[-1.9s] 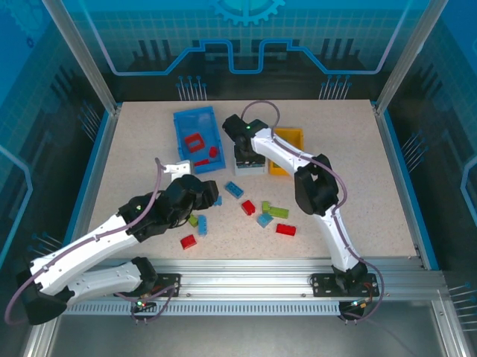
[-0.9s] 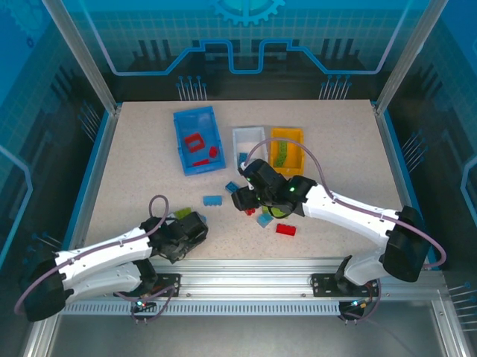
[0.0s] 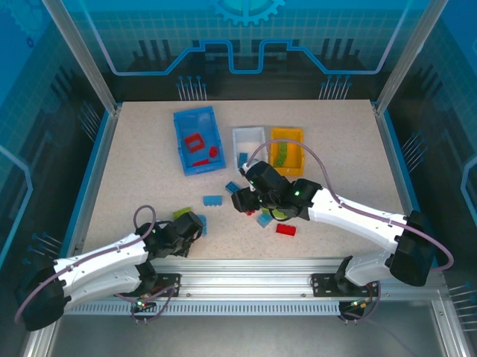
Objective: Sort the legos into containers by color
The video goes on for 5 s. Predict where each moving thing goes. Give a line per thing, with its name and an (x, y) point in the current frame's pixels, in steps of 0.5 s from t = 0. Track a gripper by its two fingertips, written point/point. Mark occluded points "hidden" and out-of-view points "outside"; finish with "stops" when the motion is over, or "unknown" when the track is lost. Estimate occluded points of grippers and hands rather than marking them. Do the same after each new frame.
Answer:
short red brick: hidden hidden (187, 239) (188, 229) (189, 201) (200, 149) (201, 155) stops
robot's left gripper: (186, 243)/(192, 227) (181, 242)/(186, 227) (182, 245)/(187, 230) (183, 243)/(186, 234) (186, 202)/(190, 195) (198, 144)/(205, 140) (200, 156)/(208, 153) (195, 152)/(207, 146) (213, 179)/(228, 175) (214, 209)/(230, 209) (213, 207)/(229, 208)
robot's right gripper: (236, 198)/(252, 191) (235, 200)/(250, 194) (235, 201)/(250, 195) (232, 205)/(246, 198) (229, 201)/(242, 194) (227, 173)/(241, 167) (232, 172)/(246, 167) (240, 184)/(255, 179) (251, 213)/(266, 205) (251, 213)/(267, 219) (256, 217)/(268, 227)

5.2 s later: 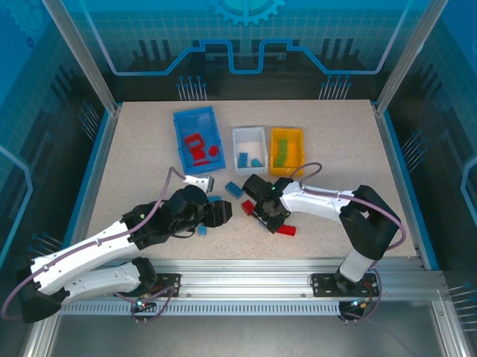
light blue curved brick: (265, 220) hidden hidden (253, 154) (254, 153) (255, 152) (255, 152) (255, 152) (255, 152) (255, 152) hidden
long red brick: (285, 229) (285, 229) (285, 229) (285, 229) (285, 229) (285, 229) (285, 229) (285, 229) (282, 230) hidden (200, 142)
robot's left gripper: (214, 206)/(230, 207) (213, 206)/(229, 207) (213, 193)/(229, 193) (217, 185)/(234, 185) (204, 185)/(223, 184) (228, 206)/(247, 203) (271, 237)/(288, 228) (286, 237)/(296, 223) (284, 232)/(288, 227) (249, 203)/(253, 199) (199, 143)/(203, 140)
robot's right gripper: (260, 218)/(270, 227) (261, 208)/(266, 212) (249, 150)/(255, 152) (248, 153)/(256, 154) (242, 141)/(256, 142) (272, 168)/(288, 167) (307, 186)/(323, 185) (309, 188)/(326, 187) (310, 188)/(327, 188) (293, 191)/(308, 188) (245, 182)/(258, 177)

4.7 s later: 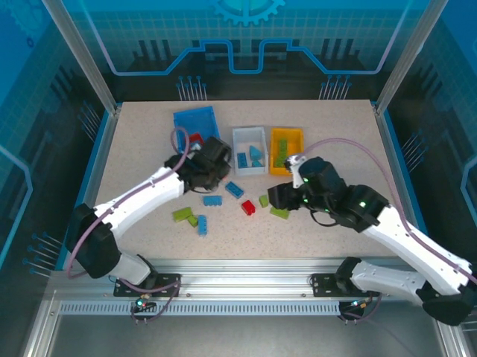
long red brick: hidden (200, 142) (203, 141) (209, 142) stops
long green brick: (279, 212) (279, 212) (279, 212) (279, 212) (279, 212) (279, 212) (282, 210) (285, 206) (287, 191) (289, 175) (291, 160)
robot's left gripper: (219, 174)/(222, 171) (201, 136)/(205, 134) (202, 137)/(210, 133) (194, 135)/(205, 129) (227, 172)/(241, 170) (231, 212)/(245, 212) (231, 212)/(245, 211) (231, 211)/(245, 211) (240, 198)/(255, 197) (238, 195)/(254, 195) (212, 188)/(230, 185)
robot's right gripper: (271, 191)/(285, 187) (232, 178)/(246, 173) (222, 177)/(235, 172) (243, 184)/(258, 179) (272, 209)/(289, 201) (273, 213)/(289, 203) (278, 214)/(287, 208) (283, 207)/(290, 204) (289, 147)/(295, 146) (283, 150)/(295, 150) (278, 141)/(292, 141)

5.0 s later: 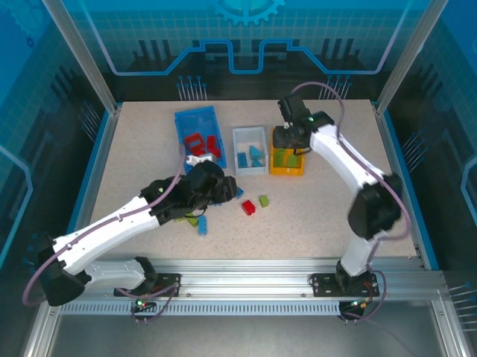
long blue brick: (212, 200) (212, 200) (212, 200) hidden hidden hidden (243, 155) stops
robot's left gripper: (212, 188)/(231, 185) (199, 202)/(213, 190) (206, 209)/(213, 194) (211, 202)/(213, 196) (217, 178)/(221, 174) (245, 139)/(250, 137) (240, 145)/(251, 144) (232, 121)/(249, 116) (186, 187)/(201, 182) (190, 210)/(204, 204) (192, 208)/(205, 203)
robot's right gripper: (278, 141)/(292, 141) (252, 204)/(265, 196) (251, 203)/(264, 195) (252, 202)/(265, 194) (258, 186)/(272, 180) (260, 159)/(273, 158) (262, 160)/(276, 159) (259, 156)/(273, 154) (232, 204)/(247, 198) (238, 209)/(253, 203) (241, 205)/(256, 196)

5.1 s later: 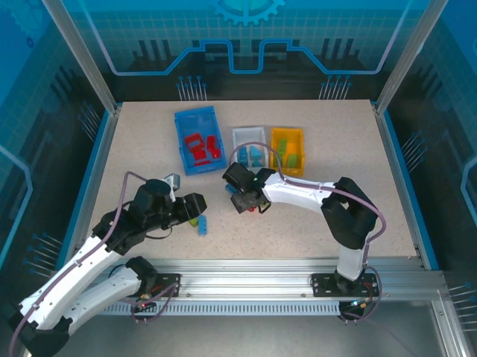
short red brick: (248, 208) (250, 206) hidden hidden (202, 157) stops
small green brick: (264, 201) (265, 202) (265, 202) (265, 202) (265, 202) hidden hidden hidden hidden hidden (289, 158)
robot's left gripper: (192, 208)/(205, 202) (192, 209)/(205, 203) (165, 205)/(179, 196) (160, 203)/(175, 195) (164, 205)/(179, 197) (185, 208)/(200, 201) (216, 214)/(231, 210) (215, 214)/(230, 209) (214, 210)/(228, 206) (214, 205)/(229, 201) (208, 208)/(223, 204)
robot's right gripper: (242, 203)/(257, 194) (246, 204)/(253, 200) (209, 171)/(216, 167) (197, 153)/(203, 150) (191, 155)/(203, 150) (220, 155)/(237, 147) (258, 207)/(276, 199) (261, 205)/(272, 201) (271, 182)/(277, 180) (286, 148)/(291, 148) (282, 147)/(294, 147)

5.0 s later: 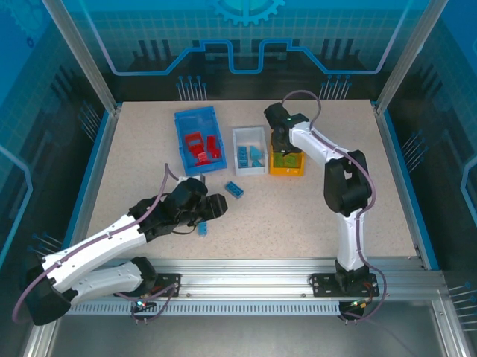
long blue brick: (202, 225) (202, 225) hidden hidden hidden hidden (251, 147) (251, 147) (251, 147) (251, 147) hidden
robot's left gripper: (208, 208)/(224, 204) (188, 221)/(209, 216) (194, 230)/(209, 229) (202, 229)/(208, 229) (238, 180)/(244, 180) (252, 147)/(257, 147) (246, 149)/(258, 148) (226, 135)/(241, 132) (159, 199)/(173, 191) (147, 215)/(161, 206) (172, 207)/(185, 199)
robot's right gripper: (282, 147)/(294, 147) (255, 161)/(271, 157) (243, 210)/(256, 202) (243, 209)/(257, 202) (263, 172)/(276, 170) (273, 154)/(285, 155) (271, 156)/(284, 157) (264, 166)/(278, 163) (195, 222)/(209, 209) (192, 221)/(197, 217) (231, 188)/(237, 185)

